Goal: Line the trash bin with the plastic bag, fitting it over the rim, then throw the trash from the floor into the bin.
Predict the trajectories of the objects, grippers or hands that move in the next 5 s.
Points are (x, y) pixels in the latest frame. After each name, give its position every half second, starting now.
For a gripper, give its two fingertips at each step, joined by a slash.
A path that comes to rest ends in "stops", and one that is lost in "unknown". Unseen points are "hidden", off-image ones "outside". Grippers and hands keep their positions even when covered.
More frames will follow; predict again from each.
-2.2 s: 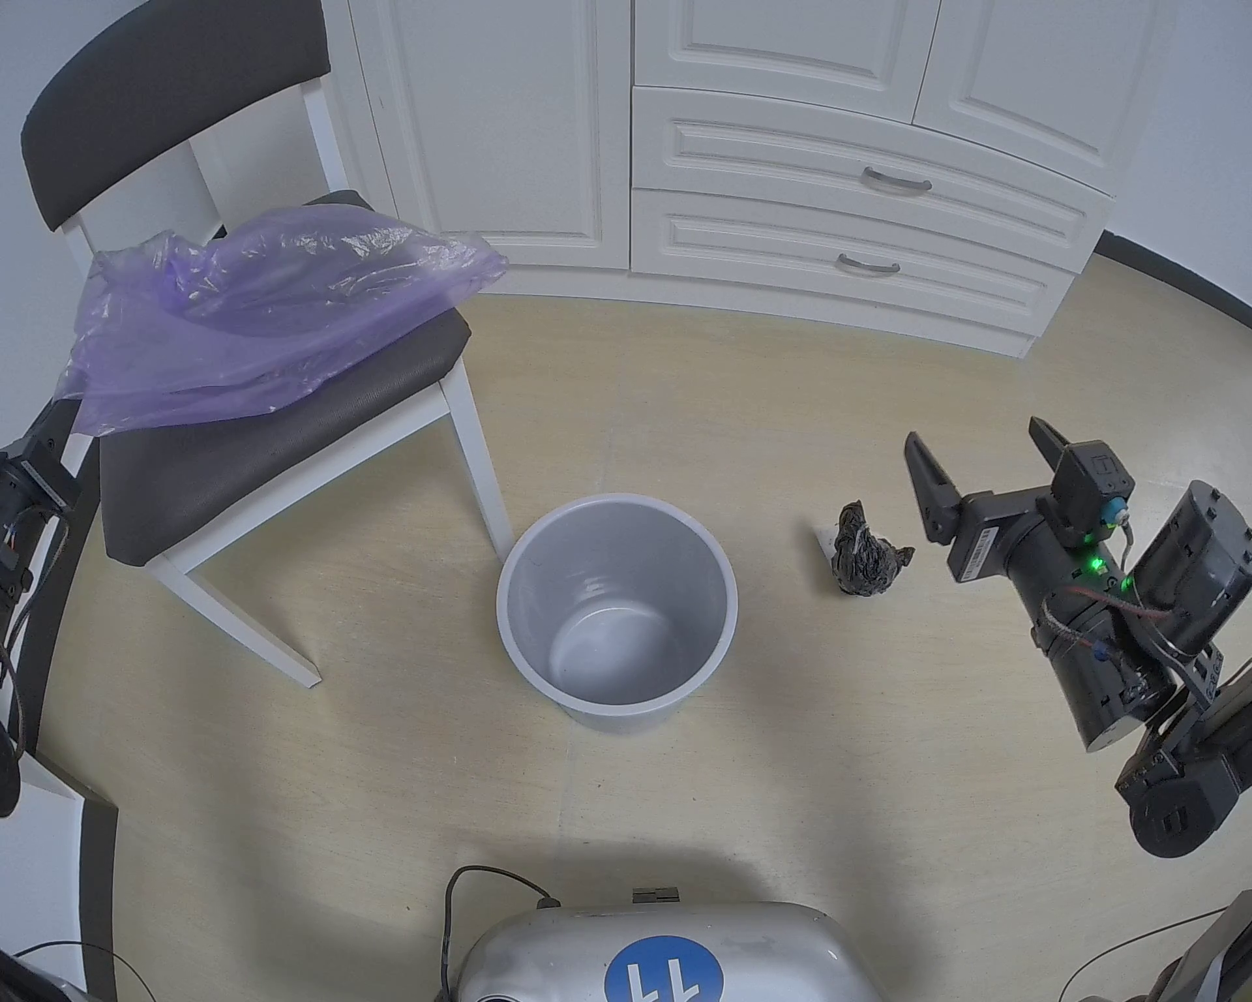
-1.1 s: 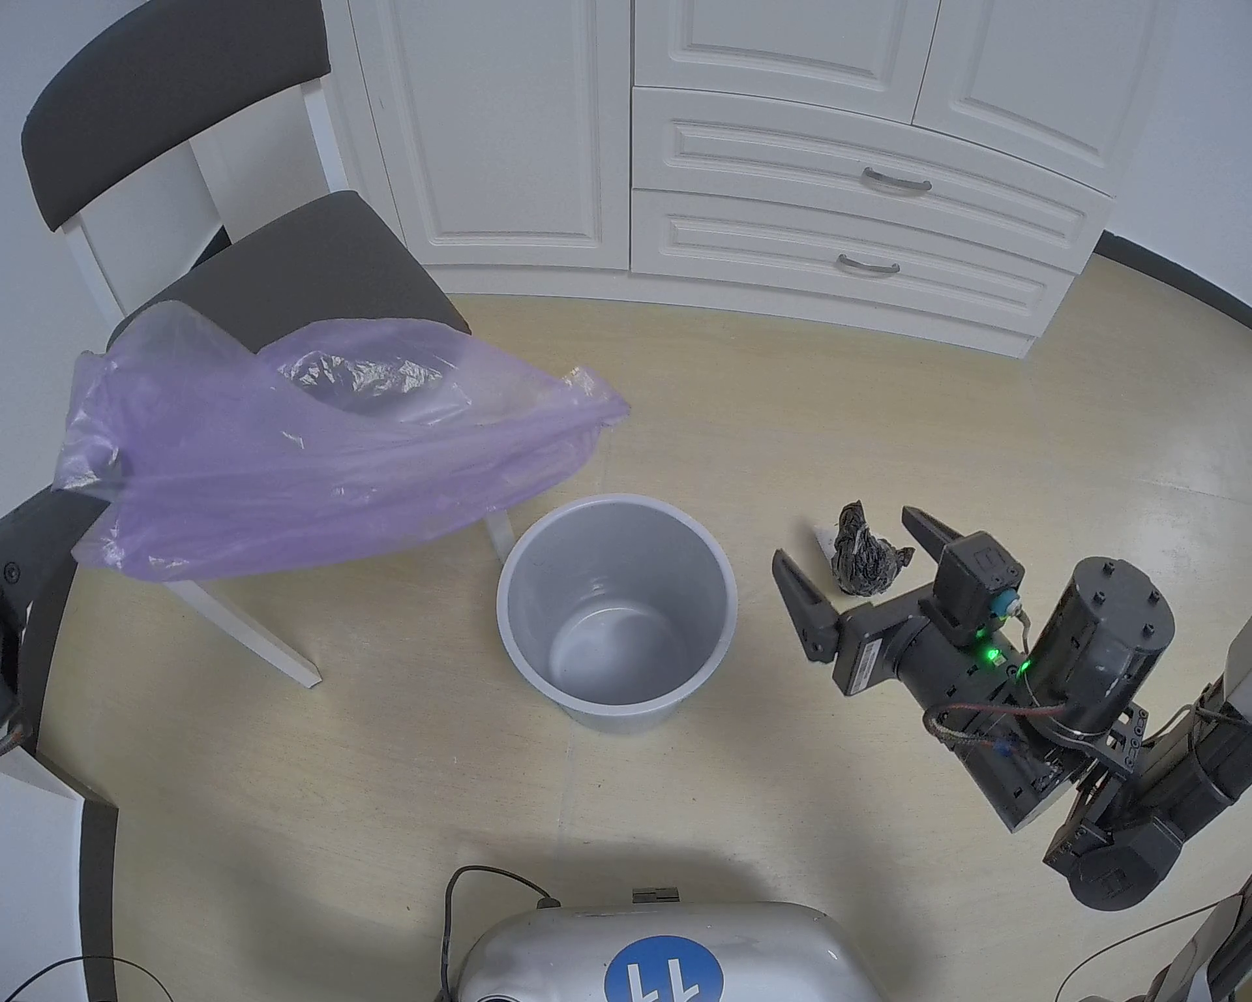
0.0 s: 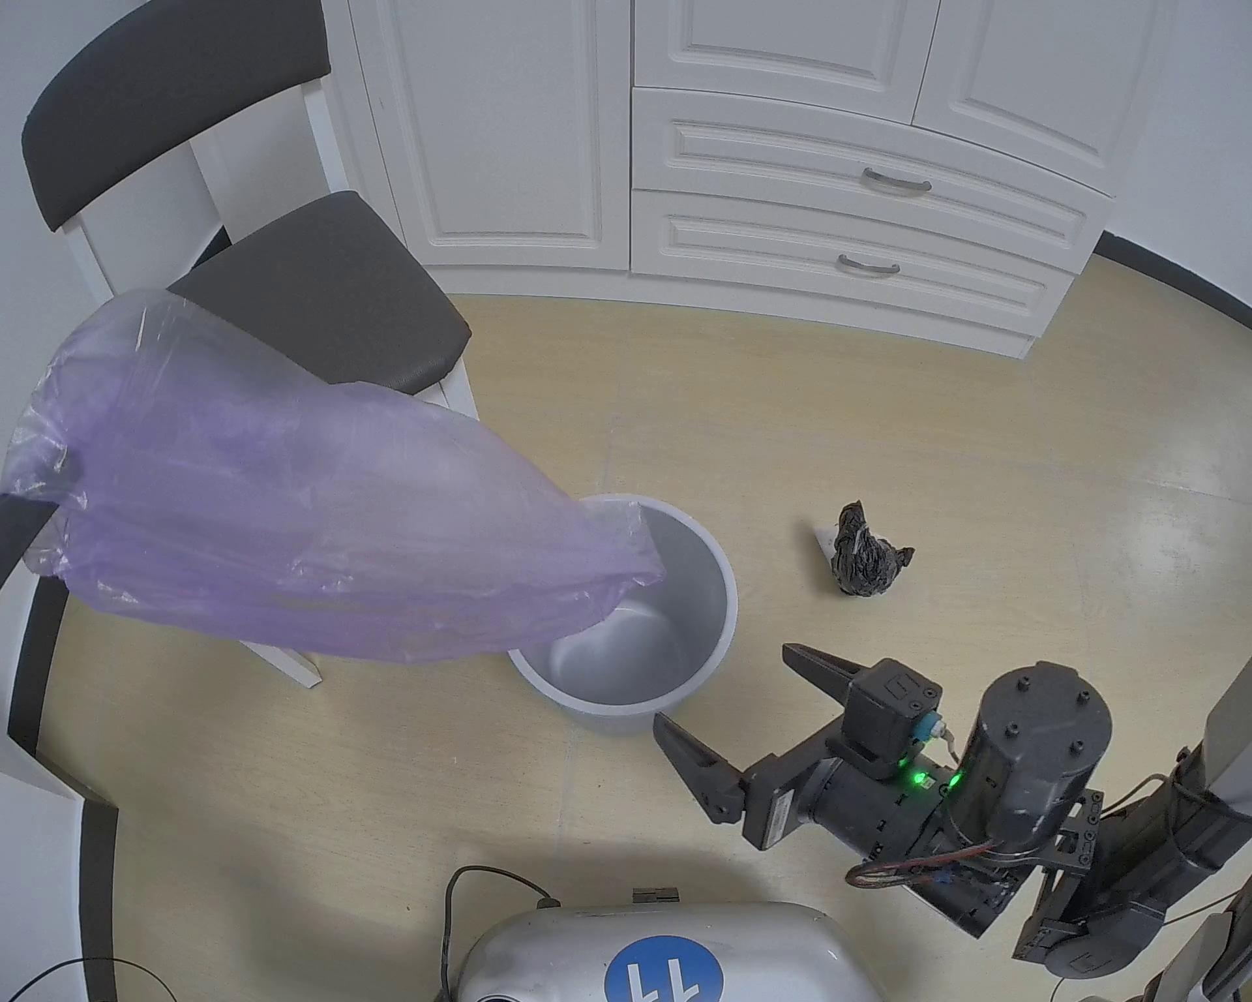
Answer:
purple plastic bag: (305, 503) (317, 558) (317, 598) (347, 609) (411, 608) (532, 613) (652, 618) (693, 638) (677, 638) (661, 603) (650, 565)
robot's left gripper: (73, 455)/(73, 457) (48, 458)/(46, 461) (29, 446)/(27, 450) (20, 438)/(18, 441) (124, 545)/(125, 549) (328, 683)/(333, 686) (371, 687)/(376, 688) (350, 712)/(433, 748) (384, 762)/(467, 831) (418, 808)/(499, 891) (416, 783)/(512, 854)
robot's right gripper: (662, 719)/(785, 652) (632, 697)/(751, 651) (643, 704)/(758, 660) (672, 709)/(745, 680) (801, 568)/(806, 567) (905, 401)/(911, 402) (929, 411)/(935, 411) (881, 443)/(888, 443) (788, 372)/(796, 374) (727, 286)/(736, 287) (724, 244)/(732, 244)

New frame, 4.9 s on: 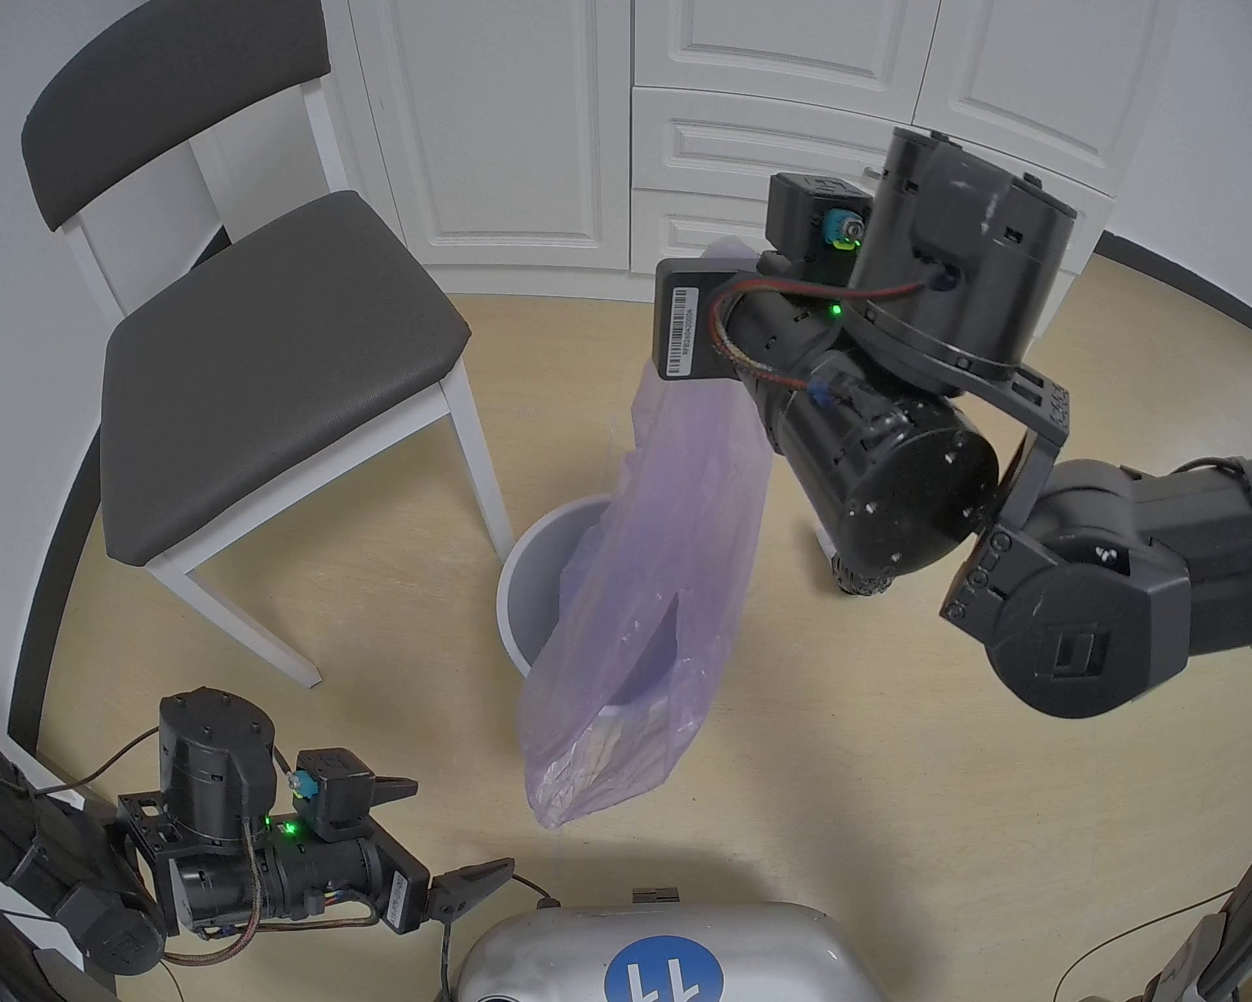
purple plastic bag: (650, 568) (654, 554) (658, 540) (661, 531) (658, 540) (650, 539) (640, 531) (628, 525) (664, 569) (699, 615) (708, 640)
robot's left gripper: (413, 790)/(507, 864) (426, 760)/(526, 817) (438, 723)/(540, 758) (472, 731)/(571, 747) (496, 730)/(597, 742) (502, 738)/(603, 750) (504, 749)/(596, 760) (532, 746)/(538, 746) (523, 740)/(528, 741) (488, 727)/(494, 728) (470, 687)/(477, 689)
robot's right gripper: (721, 251)/(730, 251) (713, 223)/(722, 224) (717, 212)/(726, 212) (710, 189)/(720, 190) (689, 199)/(699, 200) (684, 188)/(694, 189) (690, 174)/(700, 175) (691, 192)/(701, 193) (798, 325)/(807, 323) (918, 456)/(925, 453) (959, 518)/(966, 515)

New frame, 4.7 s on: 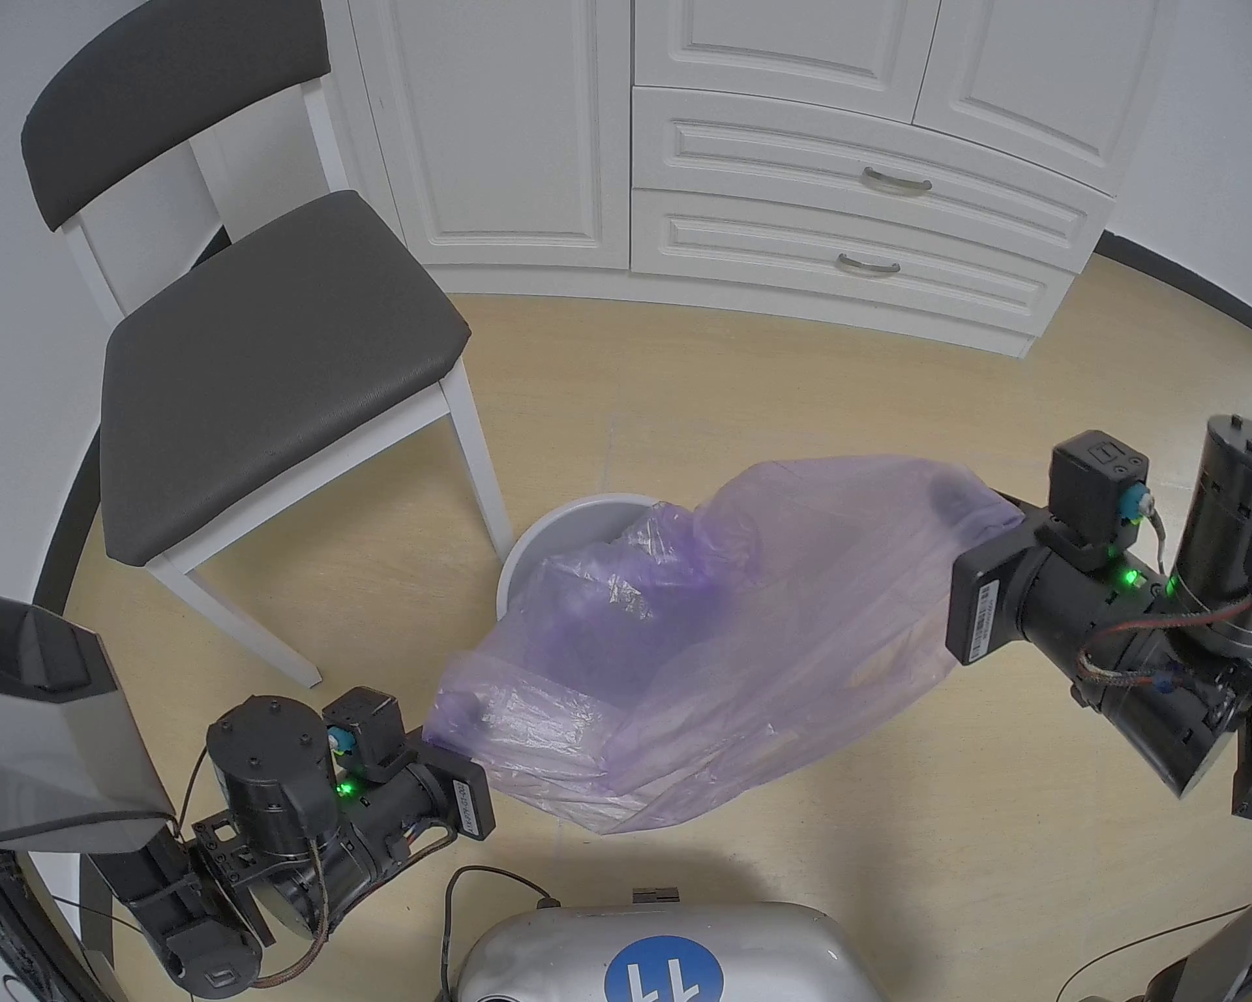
purple plastic bag: (708, 634) (708, 644) (694, 647) (671, 662) (632, 672) (588, 677) (569, 686) (583, 684) (605, 679) (606, 673) (603, 638)
robot's left gripper: (478, 711)/(484, 713) (478, 642)/(485, 645) (449, 600)/(456, 602) (431, 607)/(438, 610) (404, 588)/(411, 590) (380, 587)/(387, 590) (351, 627)/(358, 631) (356, 634)/(363, 638) (372, 652)/(379, 656) (360, 642)/(367, 645) (308, 598)/(315, 600)
robot's right gripper: (942, 489)/(949, 486) (960, 535)/(967, 532) (948, 552)/(954, 549) (925, 599)/(931, 596) (900, 643)/(906, 639) (838, 647)/(845, 644) (803, 685)/(810, 681) (841, 650)/(847, 647) (871, 632)/(877, 629) (883, 623)/(889, 620) (920, 617)/(926, 614)

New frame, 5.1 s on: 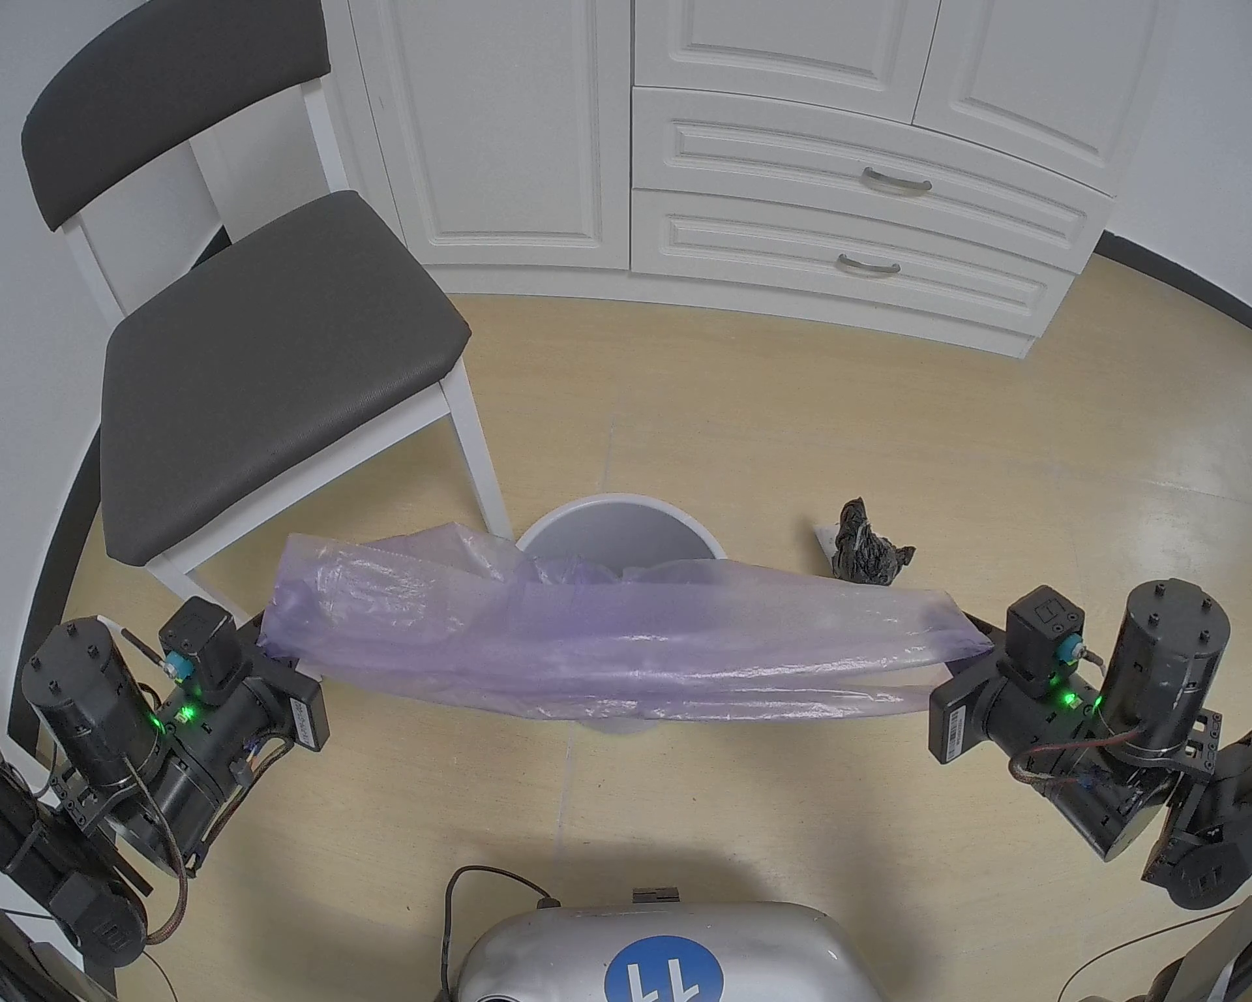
purple plastic bag: (603, 630) (609, 633) (615, 636) (621, 640) (628, 639) (650, 624) (668, 619) (636, 646) (630, 646) (642, 628) (632, 616)
robot's left gripper: (306, 596)/(313, 599) (328, 617)/(334, 620) (316, 611)/(322, 613) (309, 609)/(316, 611) (312, 610)/(318, 613) (336, 539)/(343, 542) (464, 515)/(472, 519) (559, 568)/(567, 573) (546, 540)/(554, 543) (553, 543)/(560, 546) (533, 533)/(539, 534)
robot's right gripper: (931, 614)/(936, 611) (945, 616)/(951, 613) (948, 621)/(954, 618) (974, 617)/(980, 614) (988, 618)/(993, 615) (979, 597)/(985, 593) (903, 555)/(910, 551) (733, 638)/(740, 633) (709, 621)/(716, 618) (733, 592)/(740, 589) (741, 562)/(747, 561)

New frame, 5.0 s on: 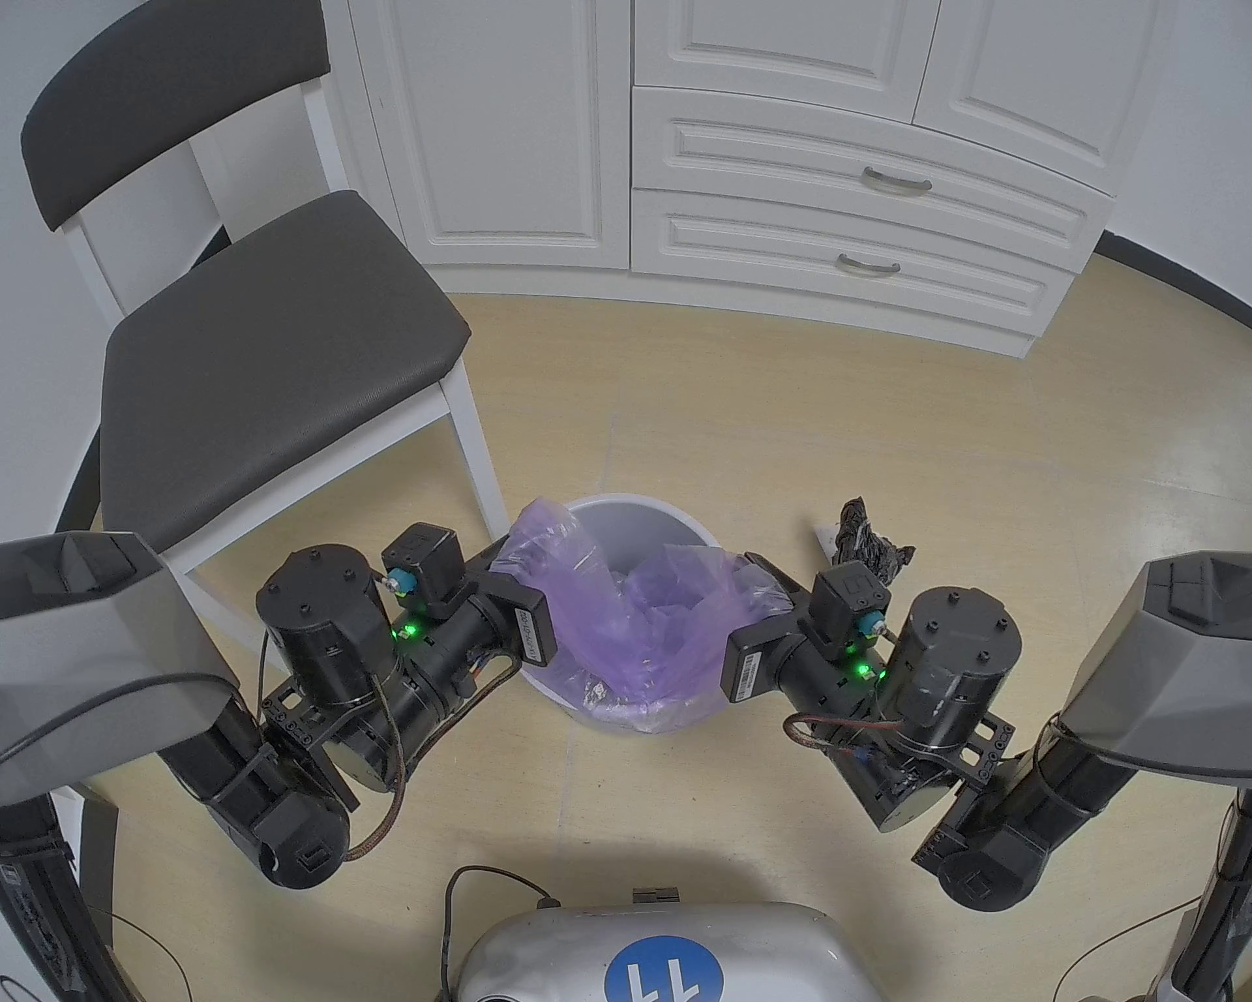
purple plastic bag: (632, 616) (641, 619) (645, 619) (634, 614) (630, 603) (627, 591) (613, 603) (612, 616) (621, 613) stops
robot's left gripper: (533, 533)/(539, 534) (543, 551)/(549, 553) (558, 546)/(565, 548) (543, 529)/(549, 530) (503, 499)/(509, 499) (482, 496)/(487, 495) (497, 537)/(501, 536) (535, 563)/(540, 563) (478, 540)/(483, 540) (433, 564)/(438, 564) (417, 566)/(421, 566)
robot's right gripper: (741, 562)/(747, 561) (750, 565)/(756, 564) (747, 575)/(754, 573) (744, 577)/(750, 574) (748, 527)/(754, 526) (765, 494)/(770, 494) (713, 525)/(718, 526) (679, 568)/(683, 568) (762, 561)/(766, 562) (827, 598)/(831, 597) (860, 631)/(864, 629)

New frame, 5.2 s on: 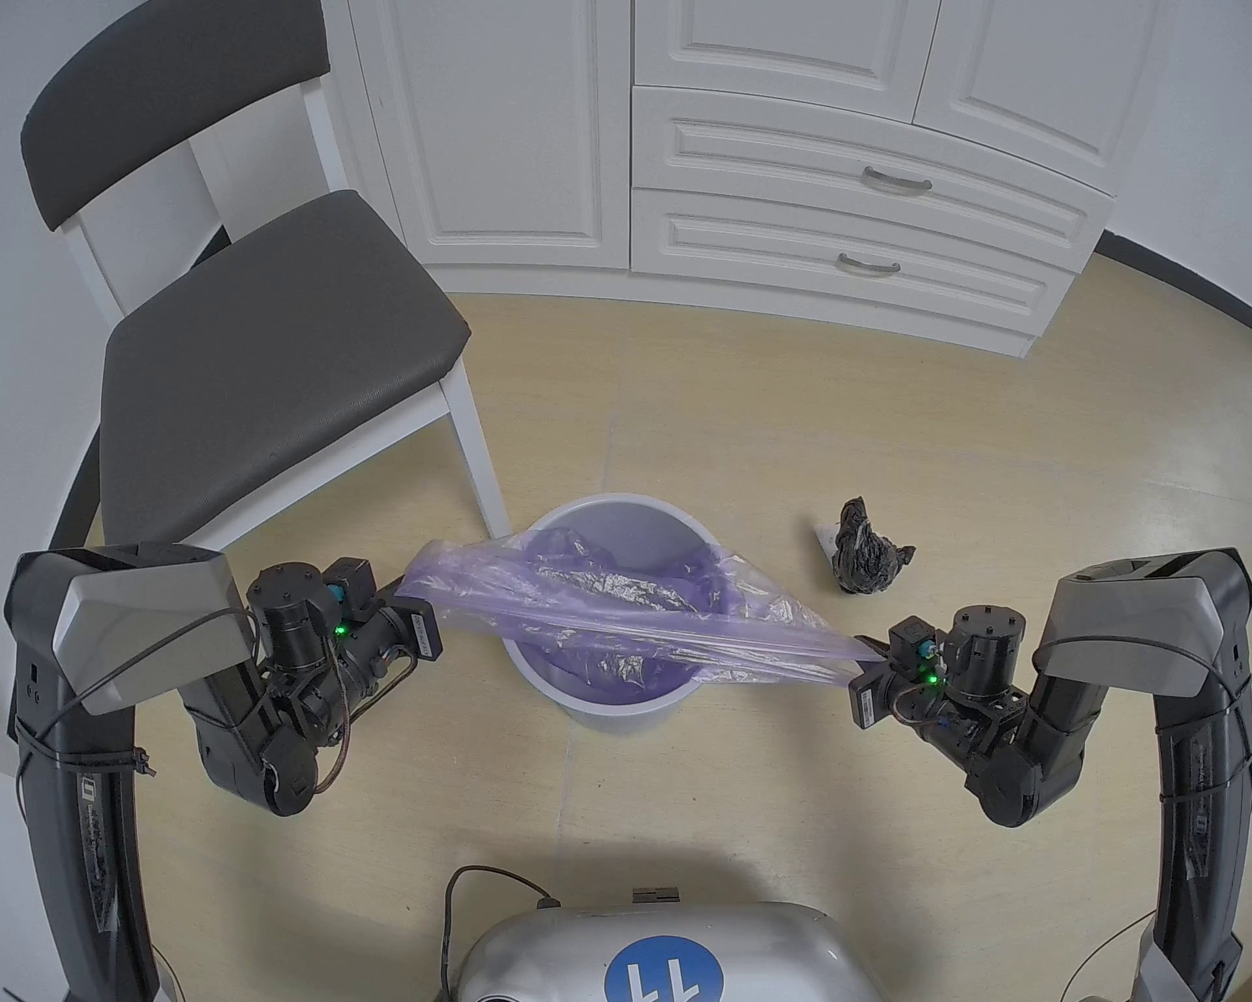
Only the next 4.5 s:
purple plastic bag: (630, 616) (636, 644) (635, 656) (632, 665) (630, 662) (628, 658) (627, 658) (629, 667) stops
robot's left gripper: (417, 580)/(421, 581) (422, 640)/(427, 642) (410, 676)/(414, 678) (393, 687)/(397, 689) (377, 664)/(382, 666) (377, 663)/(382, 665) (380, 674)/(384, 676) (377, 686)/(382, 688) (374, 692)/(379, 694) (386, 707)/(390, 710)
robot's right gripper: (865, 648)/(869, 646) (872, 681)/(875, 678) (877, 696)/(881, 693) (885, 693)/(888, 690) (904, 675)/(907, 672) (894, 690)/(898, 688) (889, 703)/(892, 701) (898, 707)/(901, 705) (917, 735)/(920, 732) (883, 696)/(887, 694)

